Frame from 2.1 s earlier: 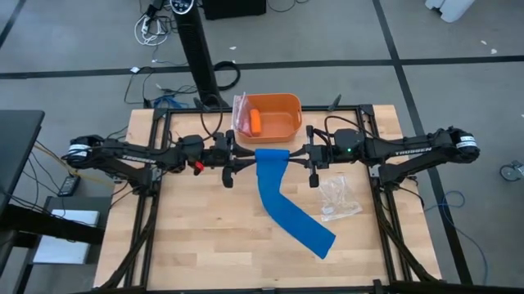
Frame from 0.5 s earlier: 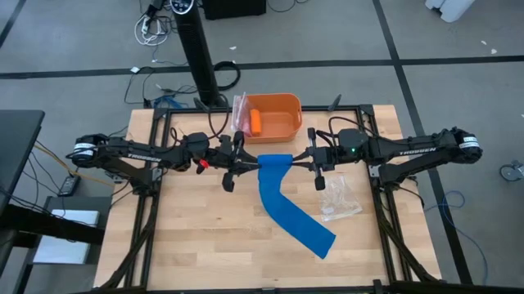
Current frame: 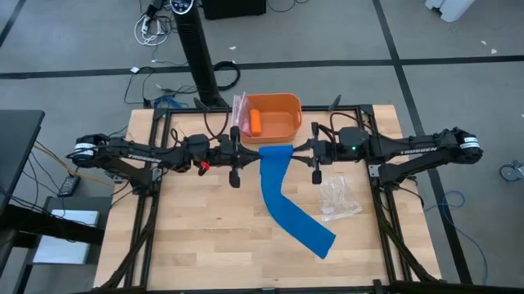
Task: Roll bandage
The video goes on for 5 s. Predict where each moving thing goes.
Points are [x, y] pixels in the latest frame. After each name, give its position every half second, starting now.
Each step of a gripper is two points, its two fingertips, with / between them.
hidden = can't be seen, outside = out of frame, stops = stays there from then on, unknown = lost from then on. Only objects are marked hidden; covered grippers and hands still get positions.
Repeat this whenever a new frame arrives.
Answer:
blue bandage: [289, 203] [287, 192] [286, 192] [286, 192] [285, 190] [278, 182] [273, 170] [278, 159] [280, 147] [278, 141] [271, 146]
robot's left gripper: [263, 154]/[263, 154] [260, 142]/[260, 142] [259, 140]/[259, 141] [260, 144]/[260, 144] [260, 145]/[260, 145] [255, 138]/[256, 138] [257, 146]/[257, 147] [254, 164]/[254, 165] [253, 183]/[253, 183] [252, 193]/[252, 194] [248, 216]/[248, 216]
robot's right gripper: [288, 157]/[287, 153] [304, 190]/[301, 177] [326, 245]/[323, 237] [326, 258]/[322, 250] [319, 247]/[319, 247] [315, 239]/[315, 239] [303, 189]/[303, 189] [296, 142]/[296, 142] [301, 100]/[301, 100] [295, 79]/[295, 79] [285, 65]/[285, 65]

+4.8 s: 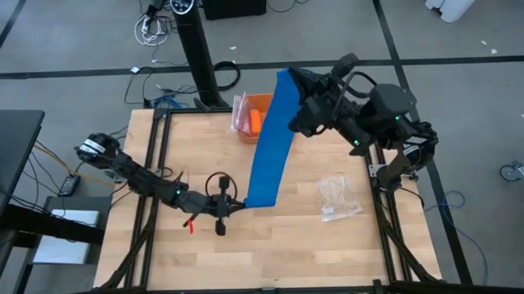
blue bandage: [273, 143] [268, 153] [266, 170] [266, 177] [267, 176] [267, 193] [267, 226] [258, 236] [260, 232] [267, 220] [269, 216]
robot's left gripper: [248, 206]/[248, 207] [248, 230]/[247, 231] [244, 248]/[243, 248] [239, 253]/[239, 254] [239, 256]/[239, 256] [239, 262]/[239, 262] [239, 262]/[239, 263] [242, 253]/[241, 254] [240, 245]/[239, 245] [250, 220]/[250, 220] [253, 211]/[253, 212]
robot's right gripper: [290, 67]/[290, 67] [282, 65]/[282, 65] [277, 96]/[277, 96] [283, 80]/[283, 80] [281, 82]/[281, 82] [277, 100]/[277, 98] [277, 110]/[279, 98] [286, 141]/[286, 131] [282, 178]/[282, 169] [283, 197]/[283, 185] [288, 206]/[288, 190]

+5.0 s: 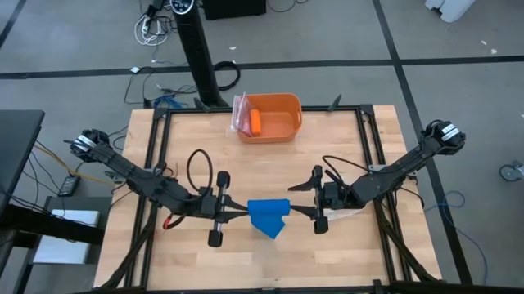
blue bandage: [269, 216] [269, 214] [270, 211] [270, 209] [269, 209] [268, 207] [267, 204] [267, 202] [268, 197] [270, 184] [271, 178]
robot's left gripper: [253, 211]/[253, 212] [254, 210]/[254, 211] [254, 209]/[254, 210] [251, 217]/[251, 218] [247, 222]/[247, 223] [247, 209]/[247, 210] [252, 197]/[252, 198] [254, 198]/[254, 198] [256, 190]/[256, 190] [254, 174]/[254, 174] [254, 168]/[254, 169]
robot's right gripper: [288, 206]/[288, 190] [286, 208]/[284, 193] [273, 202]/[273, 192] [280, 188]/[280, 187] [280, 186]/[281, 186] [280, 194]/[281, 193] [279, 188]/[279, 185] [278, 192]/[279, 181] [293, 202]/[294, 184] [289, 223]/[289, 207] [277, 223]/[279, 209]

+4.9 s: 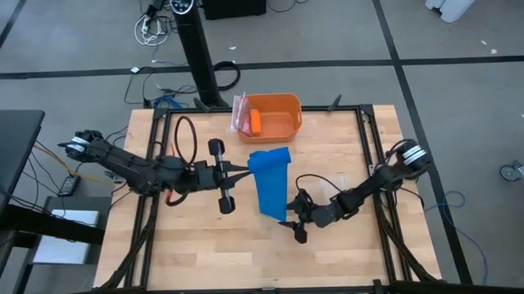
blue bandage: [271, 179] [271, 176] [271, 176] [271, 176] [266, 165] [268, 163] [271, 161] [274, 154] [272, 171] [264, 198] [262, 211]
robot's left gripper: [254, 169]/[254, 170] [254, 167]/[254, 167] [247, 142]/[247, 142] [240, 145]/[240, 145] [240, 156]/[240, 156] [240, 177]/[240, 177] [244, 215]/[244, 215] [243, 230]/[242, 231] [243, 247]/[242, 248] [236, 256]/[236, 256] [236, 255]/[236, 255]
robot's right gripper: [279, 223]/[280, 209] [277, 215]/[278, 213] [285, 232]/[285, 232] [291, 216]/[291, 216] [291, 177]/[291, 177] [292, 135]/[292, 135] [286, 104]/[286, 104] [294, 72]/[294, 72] [286, 86]/[286, 86] [272, 124]/[272, 124] [271, 150]/[271, 149]

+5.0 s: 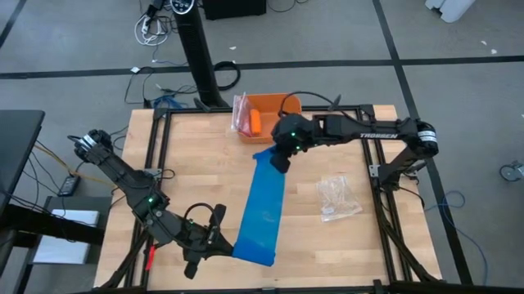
blue bandage: [262, 211] [262, 215] [253, 252] [257, 242] [261, 221] [265, 205] [264, 201] [262, 193] [261, 185] [262, 188] [253, 186]
robot's left gripper: [236, 255]/[236, 255] [236, 255]/[236, 255] [236, 255]/[236, 255] [243, 241]/[242, 242] [247, 212]/[247, 213] [250, 208]/[250, 208] [250, 203]/[250, 203] [249, 193]/[249, 194] [242, 176]/[242, 177] [235, 155]/[235, 156] [225, 154]/[225, 155]
robot's right gripper: [271, 150]/[271, 149] [270, 164]/[274, 155] [270, 174]/[274, 159] [281, 195]/[282, 181] [284, 218]/[284, 207] [279, 220]/[279, 209] [276, 216]/[275, 205] [276, 217]/[275, 207] [278, 222]/[278, 221] [287, 246]/[287, 246] [276, 242]/[276, 242]

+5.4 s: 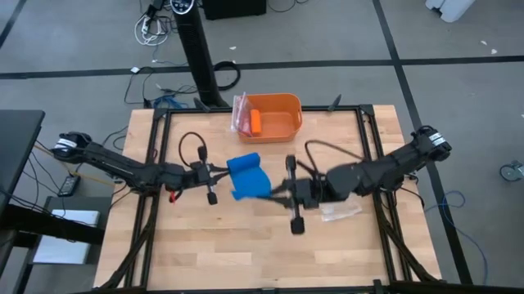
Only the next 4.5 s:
blue bandage: [249, 176] [246, 162] [247, 169] [248, 189] [248, 201] [249, 200] [249, 200] [250, 196] [251, 185] [251, 180]
robot's left gripper: [234, 170]/[234, 170] [234, 192]/[234, 192] [228, 216]/[228, 216] [228, 227]/[228, 228] [228, 227]/[228, 228] [229, 221]/[229, 222] [230, 211]/[230, 211] [232, 204]/[232, 205] [234, 186]/[234, 186] [232, 173]/[232, 173]
robot's right gripper: [259, 199]/[259, 199] [253, 143]/[253, 143] [255, 119]/[255, 119] [257, 144]/[257, 144] [260, 166]/[261, 159] [272, 170]/[273, 154] [275, 207]/[272, 191] [267, 207]/[265, 194] [266, 205]/[266, 204] [271, 217]/[271, 217]

